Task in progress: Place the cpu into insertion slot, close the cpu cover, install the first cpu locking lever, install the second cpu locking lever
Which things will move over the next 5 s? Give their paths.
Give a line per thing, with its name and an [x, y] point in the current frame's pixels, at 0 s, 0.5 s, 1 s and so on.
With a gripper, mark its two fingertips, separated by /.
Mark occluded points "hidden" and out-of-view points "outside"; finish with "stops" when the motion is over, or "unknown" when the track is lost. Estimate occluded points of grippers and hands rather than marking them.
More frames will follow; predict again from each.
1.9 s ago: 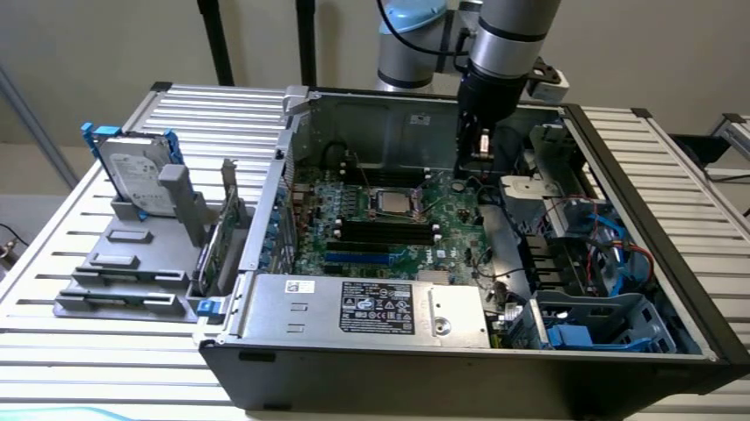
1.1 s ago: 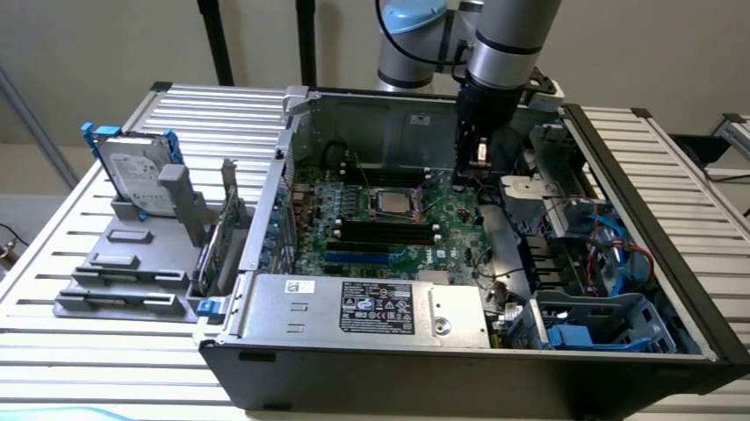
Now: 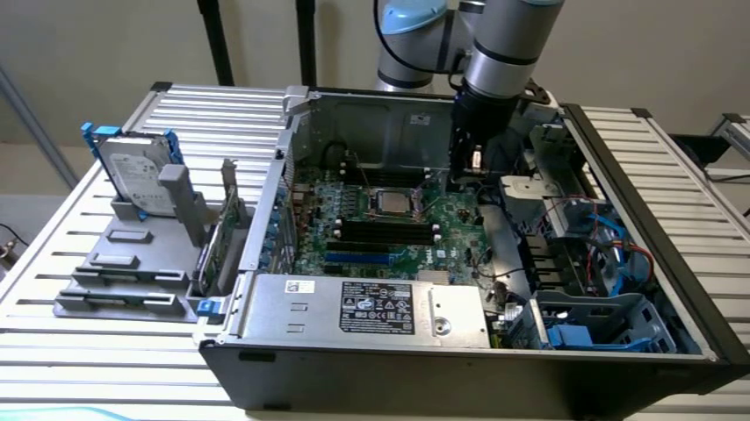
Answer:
first metal CPU locking lever: [435, 202] [430, 199] [426, 196] [422, 194] [418, 192] [415, 191] [412, 194] [409, 196] [406, 198] [402, 201] [399, 205]
gripper: [451, 193]/[451, 193] [446, 193]/[446, 193] [441, 193]/[441, 192] [435, 192]/[435, 192] [428, 192]/[428, 191] [422, 191]/[422, 191] [415, 191]/[415, 191] [407, 191]/[407, 191] [394, 191]/[394, 190] [382, 192]/[382, 192] [379, 196]/[379, 196]

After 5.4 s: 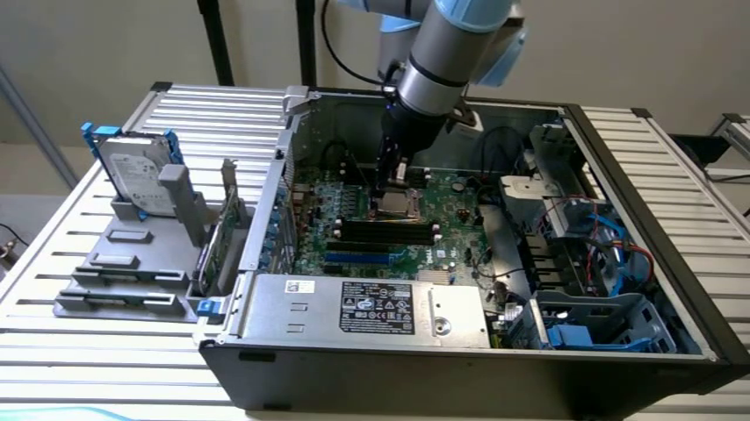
gripper: [376, 199]/[376, 198] [373, 202]/[373, 202] [372, 205]/[372, 205] [372, 208]/[372, 208] [372, 205]/[372, 205] [365, 203]/[365, 202] [352, 203]/[352, 202] stops

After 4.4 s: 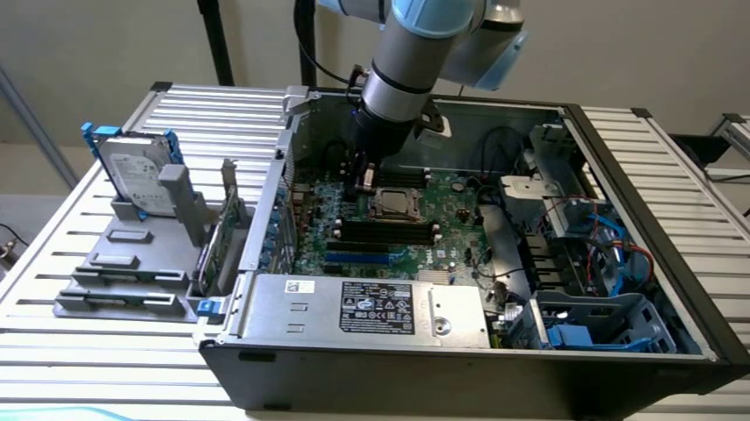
gripper: [349, 203]/[349, 202] [348, 202]/[348, 202] [346, 199]/[346, 199] [344, 195]/[344, 195] [343, 191]/[343, 190] [343, 186]/[343, 186] [343, 183]/[344, 183] [344, 181]/[345, 181] [345, 179]/[345, 178] [344, 175]/[344, 175] [343, 171]/[344, 171]

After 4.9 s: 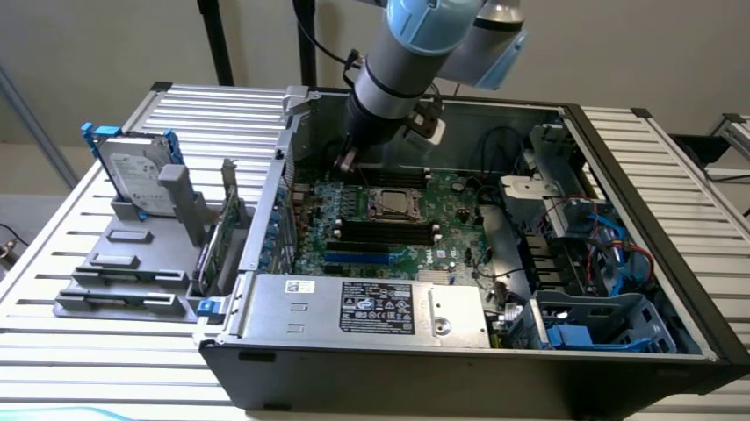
second metal CPU locking lever: [362, 173] [362, 173] [363, 173] [364, 172] [366, 172] [367, 172] [371, 172] [378, 173] [386, 175] stops
gripper: [344, 172]/[344, 172] [344, 169]/[344, 168] [346, 167]/[346, 166] [348, 164]/[348, 164] [350, 161]/[350, 161] [352, 160]/[353, 160] [358, 161]/[358, 160] [369, 162]/[369, 162] [378, 163]/[378, 163] stops

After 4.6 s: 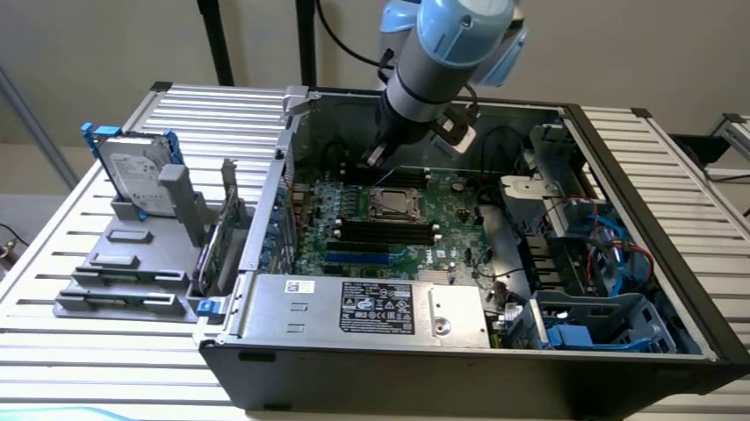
gripper: [378, 165]/[378, 165] [378, 168]/[378, 168] [377, 172]/[378, 171] [375, 176]/[375, 175] [374, 179]/[375, 179] [374, 183]/[374, 182] [374, 183]/[374, 182] [373, 183]/[374, 183] stops

